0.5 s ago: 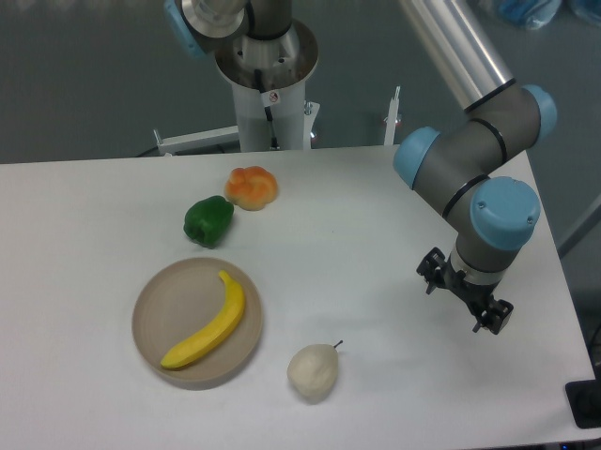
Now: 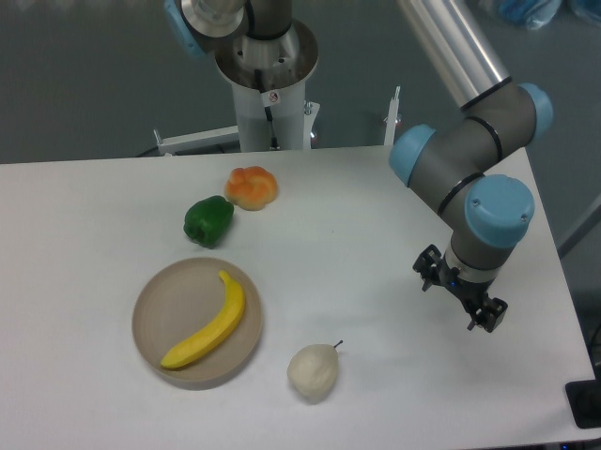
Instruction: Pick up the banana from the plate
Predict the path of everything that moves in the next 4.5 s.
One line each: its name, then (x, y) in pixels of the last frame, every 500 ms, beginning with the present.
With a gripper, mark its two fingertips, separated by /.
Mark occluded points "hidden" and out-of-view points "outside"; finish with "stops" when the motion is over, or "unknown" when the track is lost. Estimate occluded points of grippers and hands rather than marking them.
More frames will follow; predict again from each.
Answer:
yellow banana: (211, 329) (211, 329) (211, 329) (211, 329) (210, 328) (206, 325) (215, 331) (287, 327) (373, 299) (410, 297)
gripper: (470, 325)/(429, 289) (373, 309)/(333, 274) (273, 313)/(233, 282) (250, 331)/(210, 301) (242, 330)/(203, 301) (221, 320)/(221, 320) (226, 324)/(226, 324) (311, 318)/(311, 318) (384, 294)/(384, 294) (431, 290)/(431, 290)

